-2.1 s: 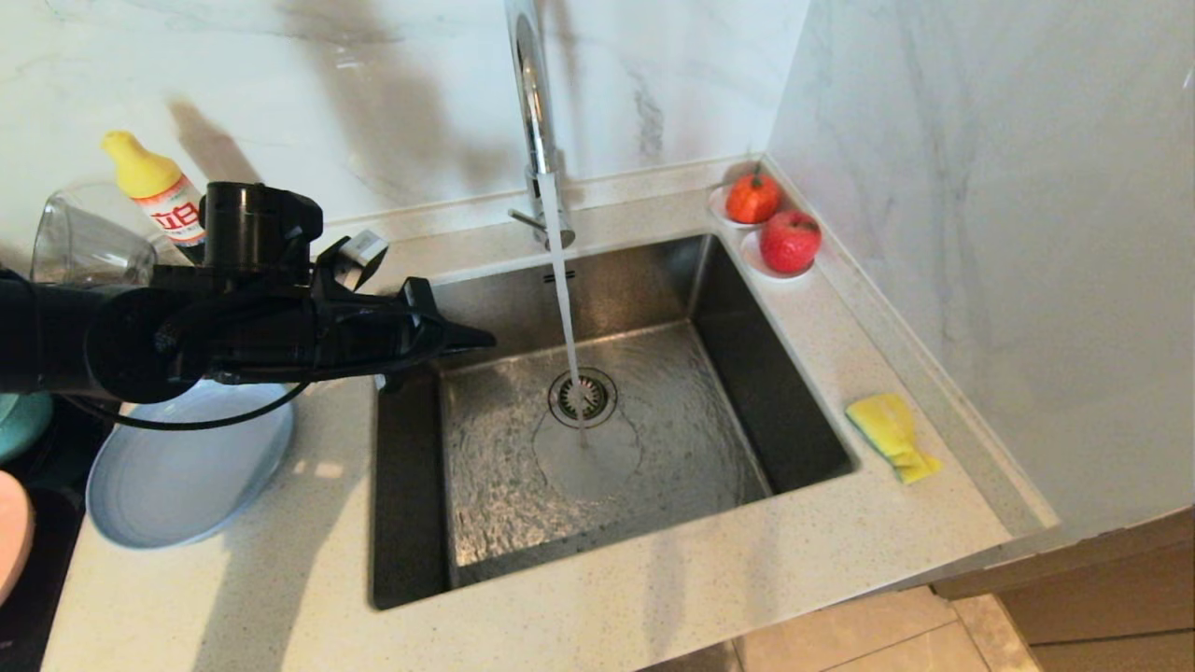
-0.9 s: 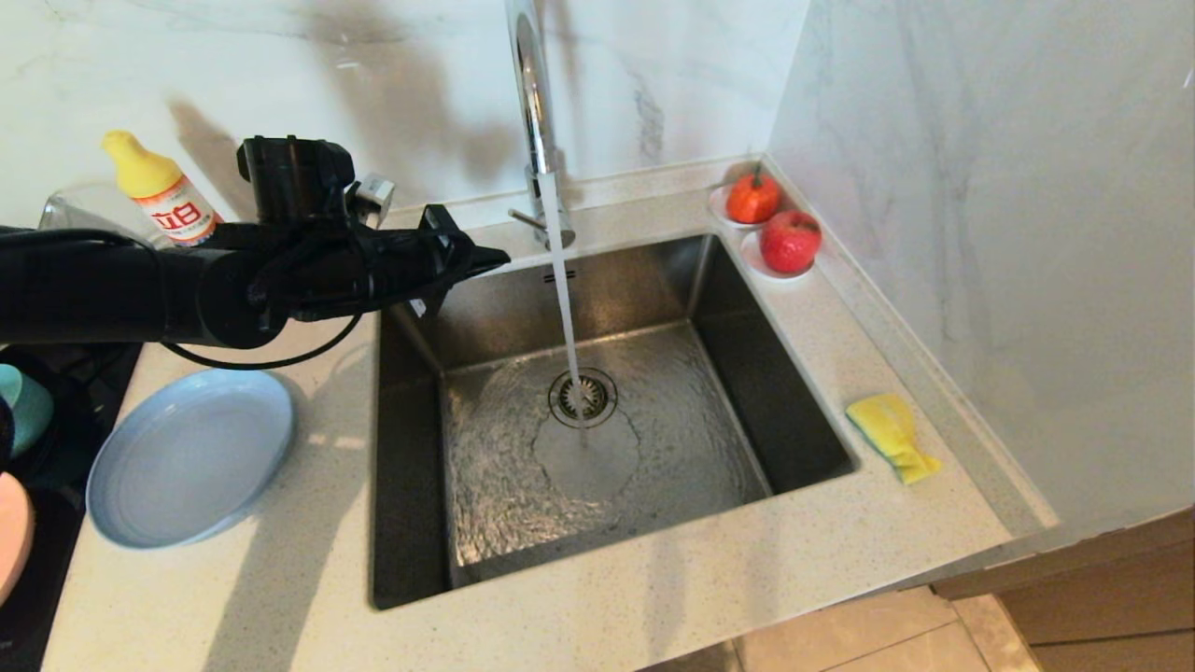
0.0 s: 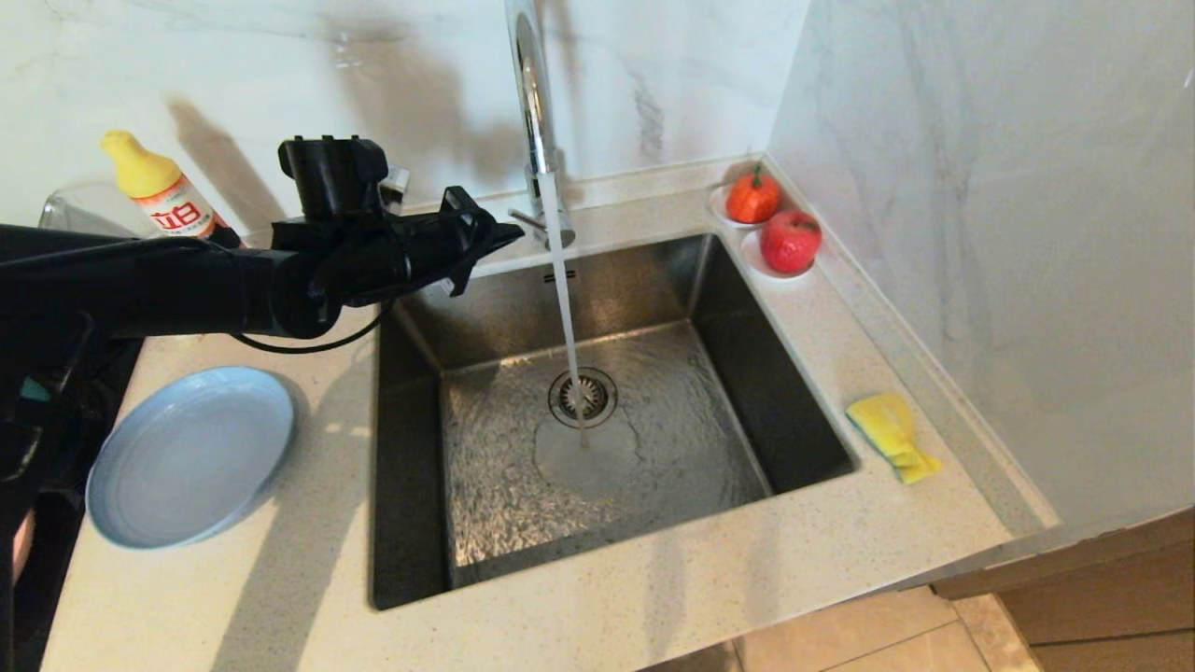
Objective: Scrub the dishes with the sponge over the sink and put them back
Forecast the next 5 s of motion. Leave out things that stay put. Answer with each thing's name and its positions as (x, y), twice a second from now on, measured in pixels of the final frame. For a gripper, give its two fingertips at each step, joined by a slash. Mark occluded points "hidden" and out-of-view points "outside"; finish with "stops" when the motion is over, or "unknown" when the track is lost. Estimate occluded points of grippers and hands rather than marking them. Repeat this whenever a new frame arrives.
robot's left gripper: (517, 232)/(517, 231) (524, 228)/(524, 227) (526, 220)/(526, 219) (523, 214)/(524, 213) (522, 210)/(522, 209) (517, 205)/(517, 204) (518, 214)/(518, 213) (389, 227)/(390, 226) (156, 401)/(157, 400) outside outside

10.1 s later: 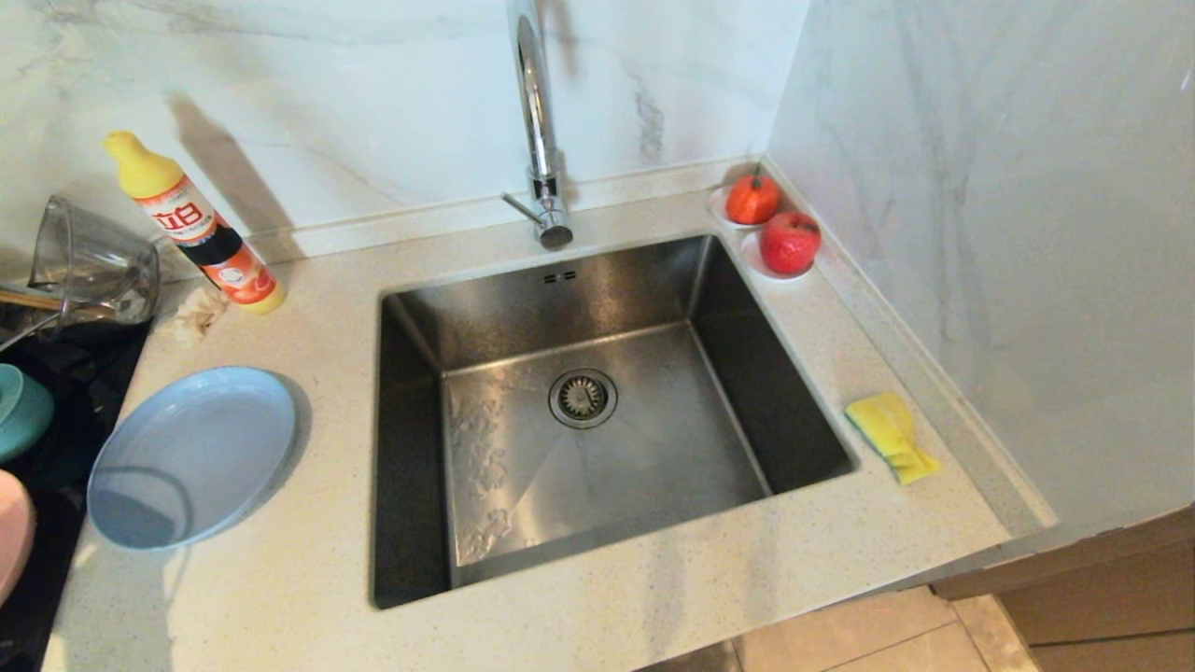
pink plate: (8, 536) (8, 536) (8, 536) (7, 536) (2, 548) (4, 556) (12, 561) (13, 545) (10, 502) (25, 465) (81, 441)

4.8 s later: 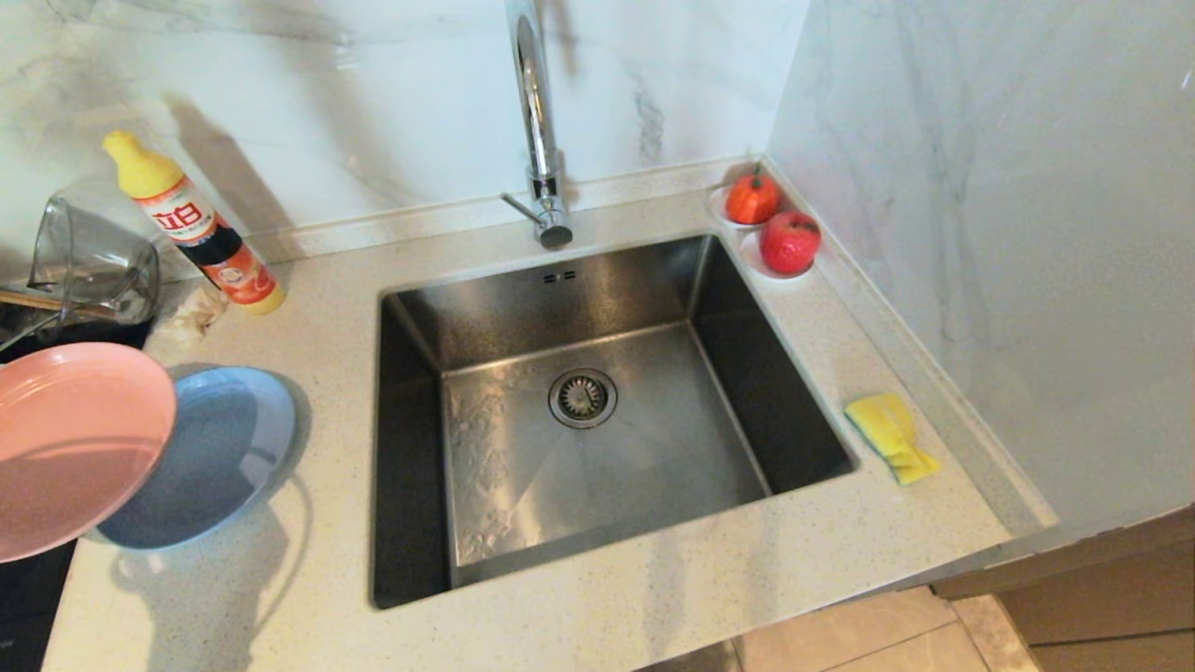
pink plate: (50, 452) (126, 424) (168, 418) (180, 408) (191, 418) (183, 445) (172, 463) stops
robot's left gripper: outside (20, 477)/(21, 476) (67, 460)/(68, 459) (99, 454)/(100, 453) (109, 471)/(110, 470) (98, 497)/(99, 496) (73, 521)/(74, 520) (78, 529)/(80, 527) (43, 532)/(92, 484) outside/(50, 432) outside

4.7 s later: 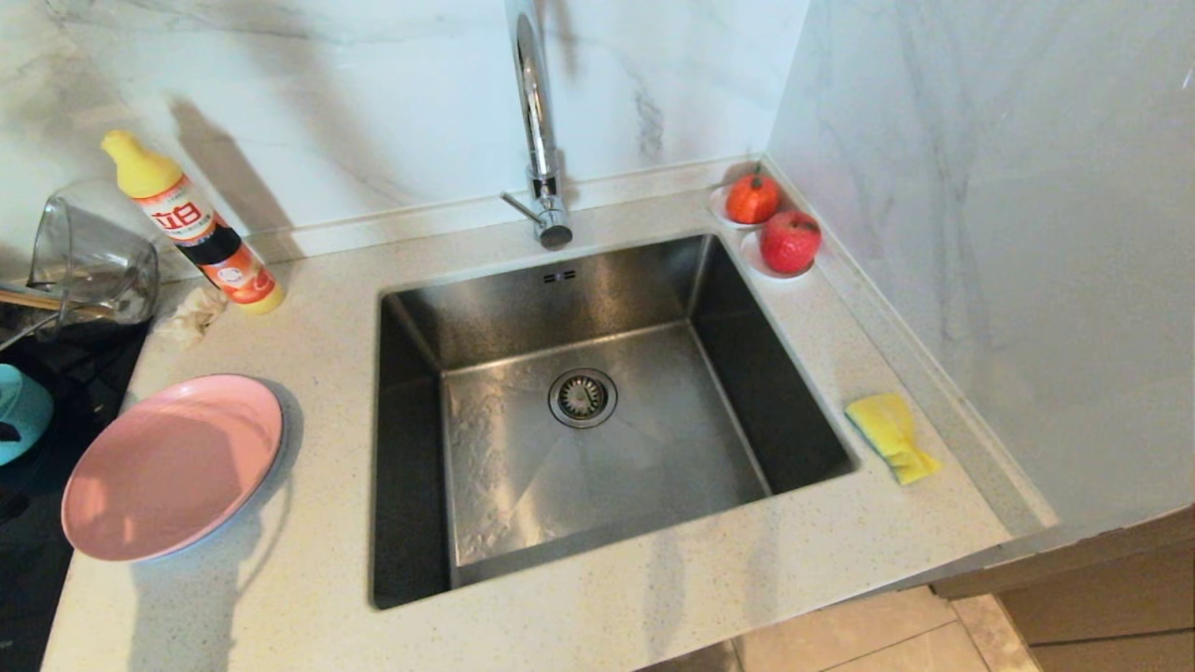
robot's left gripper: outside/(13, 432) outside outside outside outside outside outside outside outside stops

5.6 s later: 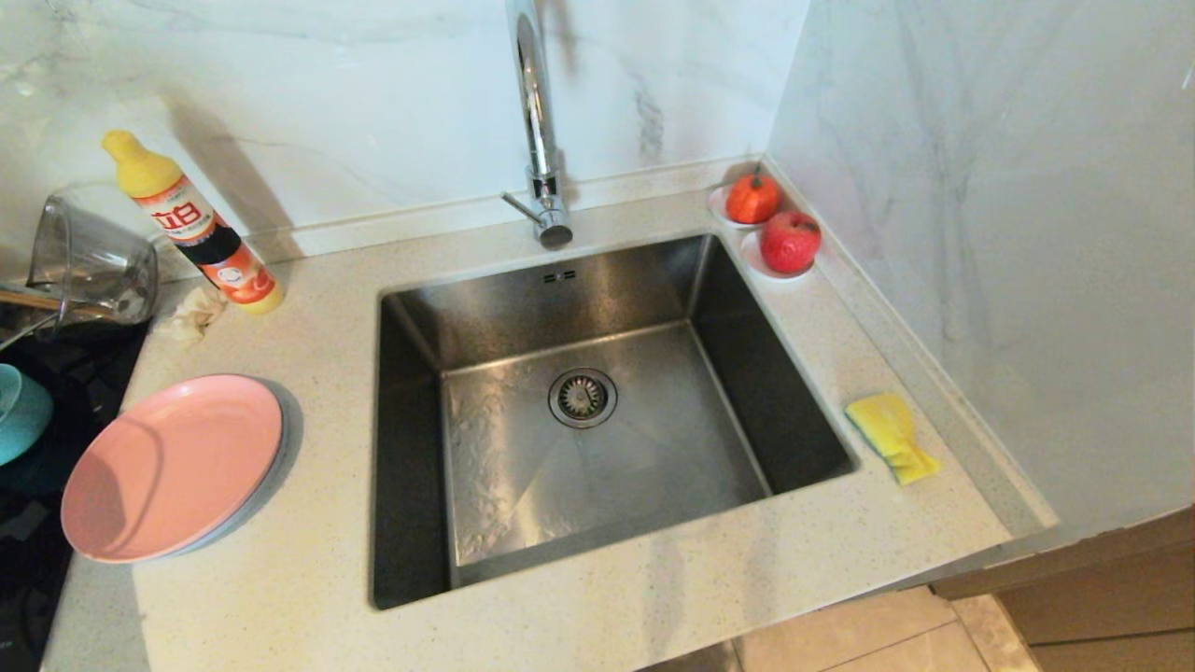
teal bowl: (8, 413) (6, 423) (3, 441) (6, 452) (21, 444) (62, 408) (123, 380) (167, 376) (181, 382) (188, 390) (182, 407)
robot's left gripper: outside outside outside outside outside (11, 444)/(12, 443) (91, 413)/(92, 412) (125, 409)/(127, 408) (134, 412)/(135, 411) (149, 408)/(150, 408) (136, 426)/(137, 425)

